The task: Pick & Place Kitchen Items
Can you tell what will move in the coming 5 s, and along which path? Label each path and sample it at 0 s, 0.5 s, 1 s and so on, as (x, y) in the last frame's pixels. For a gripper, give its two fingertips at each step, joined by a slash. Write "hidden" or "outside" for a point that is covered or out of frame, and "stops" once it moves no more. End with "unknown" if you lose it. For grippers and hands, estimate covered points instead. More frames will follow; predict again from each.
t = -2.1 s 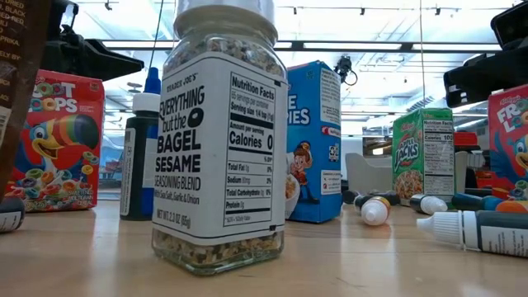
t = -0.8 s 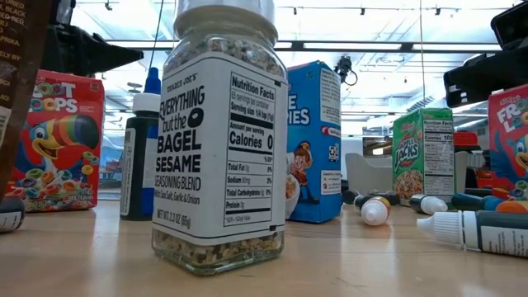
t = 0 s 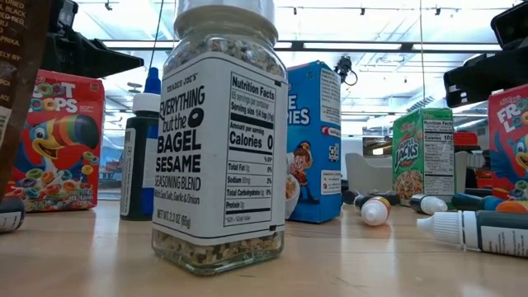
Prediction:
robot's left gripper: (143, 61)/(140, 63) (143, 61)/(140, 64) (137, 36)/(129, 31) (129, 11)/outside outside outside (161, 1)/outside (168, 3)/outside (168, 7)/outside stops
robot's right gripper: (477, 68)/(450, 78) (477, 68)/(450, 78) (477, 68)/(450, 78) (477, 68)/(450, 78) (449, 73)/(431, 81) outside/(426, 10) outside outside/(348, 3) (296, 71)/(301, 79) (300, 119)/(305, 129) (310, 151)/(309, 158)

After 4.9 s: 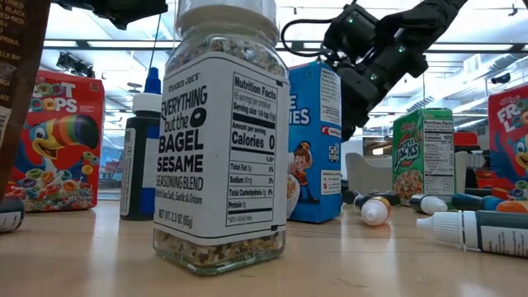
robot's left gripper: (168, 8)/(166, 1) (168, 8)/(166, 1) (168, 8)/(166, 1) (176, 15)/(174, 11) (224, 35)/(226, 30) (265, 66)/(269, 60) (267, 76)/(270, 70) (266, 76)/(269, 70) (243, 84)/(247, 81) (200, 58)/(199, 51) (184, 112)/(179, 106)
robot's right gripper: (309, 147)/(309, 155) (310, 155)/(308, 159) (306, 151)/(303, 152) (280, 81)/(278, 86) (276, 62)/(273, 72) (280, 73)/(277, 83) (280, 74)/(277, 83) (280, 73)/(277, 83) (278, 80)/(280, 90) stops

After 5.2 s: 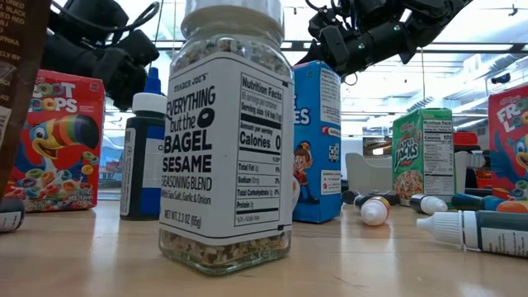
robot's left gripper: (185, 115)/(181, 110) (186, 141)/(184, 139) (183, 153)/(184, 155) (188, 111)/(187, 110) (186, 70)/(166, 51) (220, 68)/(204, 54) (258, 85)/(245, 72) (276, 124)/(267, 120) (273, 120)/(263, 118) (266, 128)/(254, 123) (261, 114)/(255, 109)

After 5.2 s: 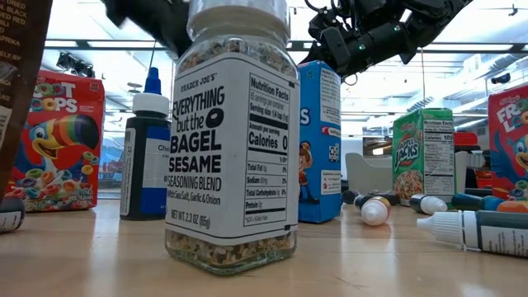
small spice jar with dark label: hidden hidden (124, 162) (128, 156) (132, 147) (116, 153) (117, 160) stops
robot's left gripper: (244, 78)/(241, 68) (165, 59)/(167, 48) (138, 129)/(145, 127) (134, 136)/(141, 137) (149, 109)/(152, 111) (131, 127)/(139, 128) (129, 133)/(138, 138) (159, 92)/(163, 87) (181, 80)/(173, 64) stops
robot's right gripper: (279, 84)/(281, 93) (279, 84)/(281, 92) (279, 84)/(281, 92) (279, 84)/(281, 93) (279, 84)/(281, 93) (279, 84)/(281, 93) (279, 84)/(281, 92) (279, 84)/(281, 92) (282, 46)/(271, 63) outside outside

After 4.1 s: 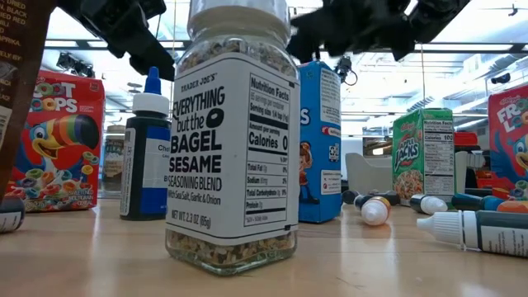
spice jar with green label: hidden hidden hidden hidden hidden hidden hidden hidden (474, 87) (412, 92) (309, 102)
robot's left gripper: (182, 79)/(173, 64) (183, 77)/(176, 66) (182, 78)/(176, 67) (181, 80)/(177, 65) (181, 80)/(178, 65) (181, 80)/(177, 65) (181, 80)/(177, 65) (180, 81)/(178, 64) (180, 81)/(178, 64) (185, 74)/(184, 55) (187, 71)/(186, 54)
robot's right gripper: (291, 20)/(271, 40) outside outside outside outside outside outside outside outside outside/(342, 11) (283, 5)/(290, 19)

